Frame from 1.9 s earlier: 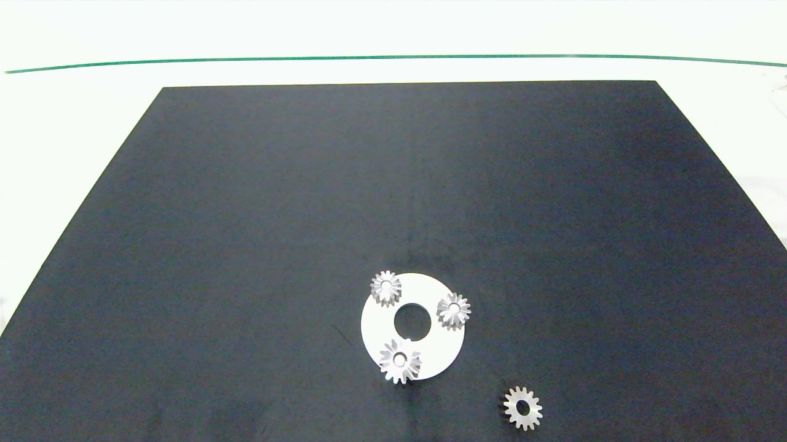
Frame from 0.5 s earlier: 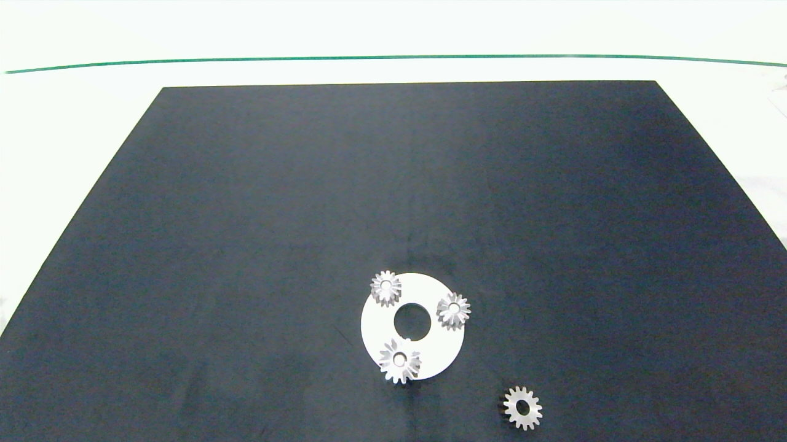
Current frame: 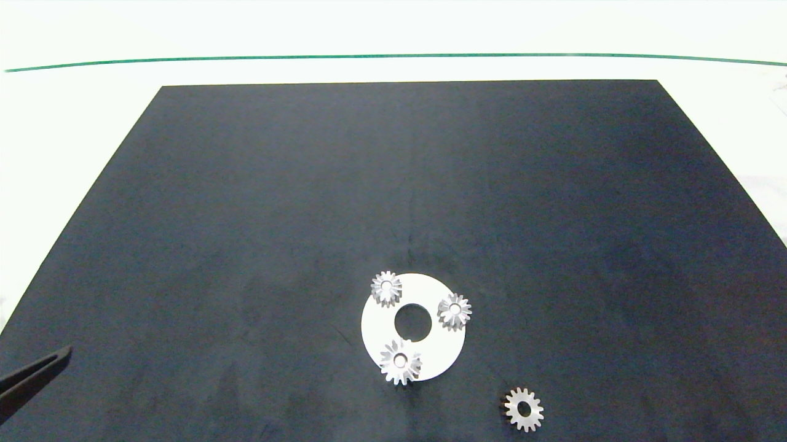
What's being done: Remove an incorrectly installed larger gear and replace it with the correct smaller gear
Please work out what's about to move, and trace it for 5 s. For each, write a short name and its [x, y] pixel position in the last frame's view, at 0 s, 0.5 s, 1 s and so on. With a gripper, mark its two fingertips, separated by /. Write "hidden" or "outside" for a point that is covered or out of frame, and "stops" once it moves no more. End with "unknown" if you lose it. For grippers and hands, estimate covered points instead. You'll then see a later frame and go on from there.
robot's left gripper: outside/[56, 365] [211, 278]/[275, 339] [294, 319]/[358, 389] [377, 334]/[434, 418] [388, 336]/[436, 417] [380, 332]/[423, 401] [386, 340]/[422, 398] [388, 341]/[416, 385] [392, 349]/[412, 381] [394, 354]/[408, 376] [393, 344]/[406, 363]

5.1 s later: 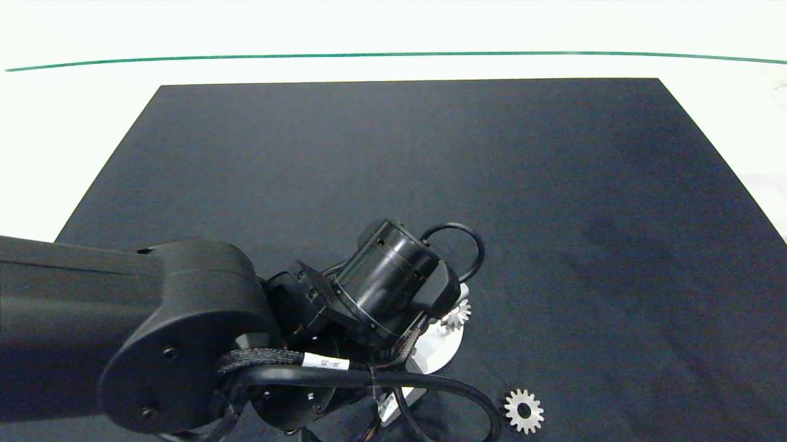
larger metal gear: hidden hidden [259, 357] [231, 357] [220, 365] stops
robot's left gripper: [392, 342]/[405, 361] [360, 335]/[375, 353] [264, 359]/[280, 374] [219, 361]/[237, 370] [186, 353]/[257, 384] [169, 344]/[245, 372] outside/[112, 278] outside/[66, 258] outside outside outside
robot's right gripper: outside outside outside outside outside outside outside [705, 324]/[743, 236] [595, 412]/[614, 303] outside/[581, 330] outside/[550, 335]

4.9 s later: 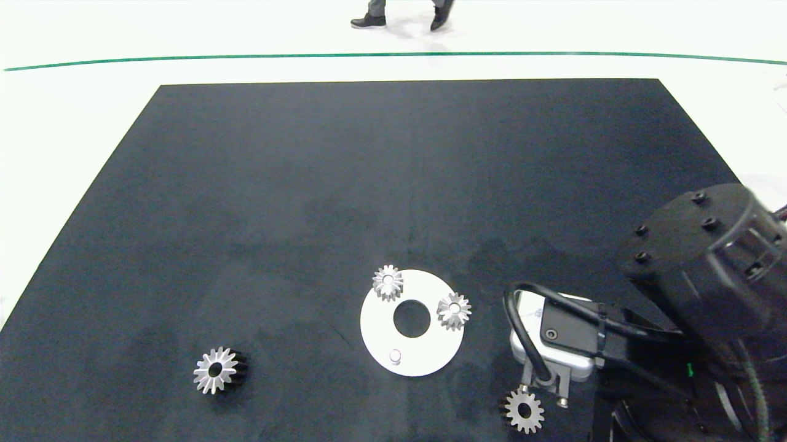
smaller metal gear: [523, 410] [523, 410] [523, 410] [523, 410] [523, 410] [523, 410] [523, 410] [523, 410] [522, 410] [510, 403] [462, 366]
robot's right gripper: outside/[554, 332] outside/[542, 352] outside/[534, 360] outside/[531, 363] outside/[533, 369] outside/[533, 376] [528, 438]/[535, 384] [526, 428]/[531, 390] [524, 421]/[528, 396] [518, 411]/[521, 390] [468, 366]/[474, 344]

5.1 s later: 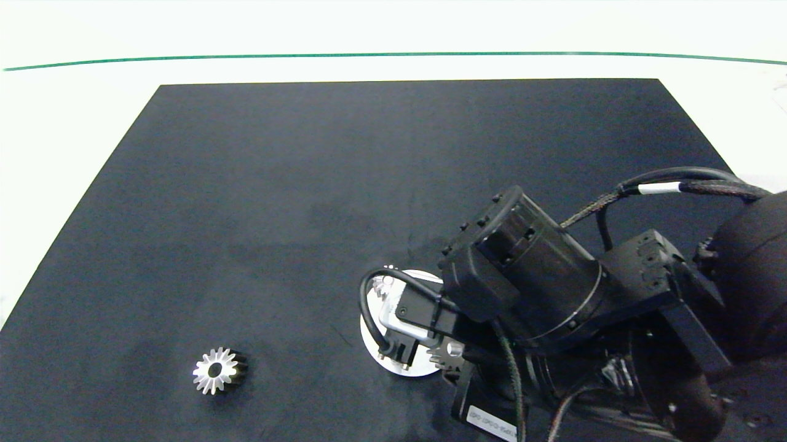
smaller metal gear: [449, 356] [406, 358] [397, 361] stops
robot's right gripper: [450, 358]/[456, 336] [414, 357]/[420, 336] [403, 364]/[410, 343] [402, 365]/[408, 345] [403, 363]/[409, 343] [399, 364]/[405, 344] [396, 363]/[402, 344] [396, 367]/[402, 347] [387, 405]/[412, 319] [386, 404]/[412, 318] [391, 384]/[421, 297]

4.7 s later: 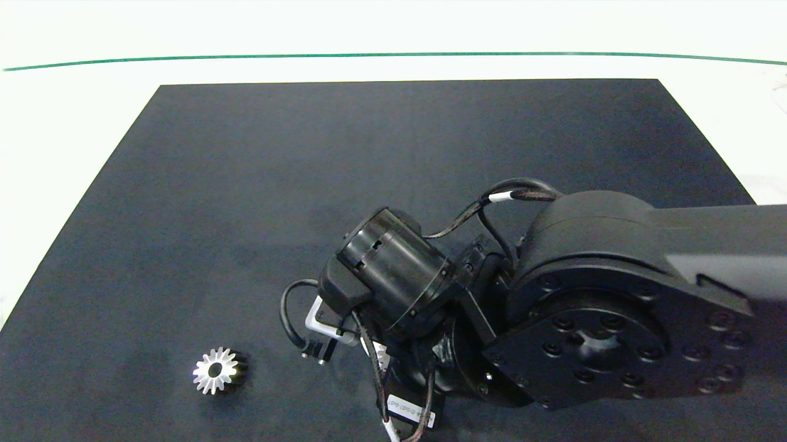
robot's right gripper: [386, 396]/[414, 308] [393, 376]/[425, 290] [395, 354]/[429, 276] [391, 353]/[424, 277] [432, 328]/[473, 252] [618, 236]/[712, 178] outside outside stops

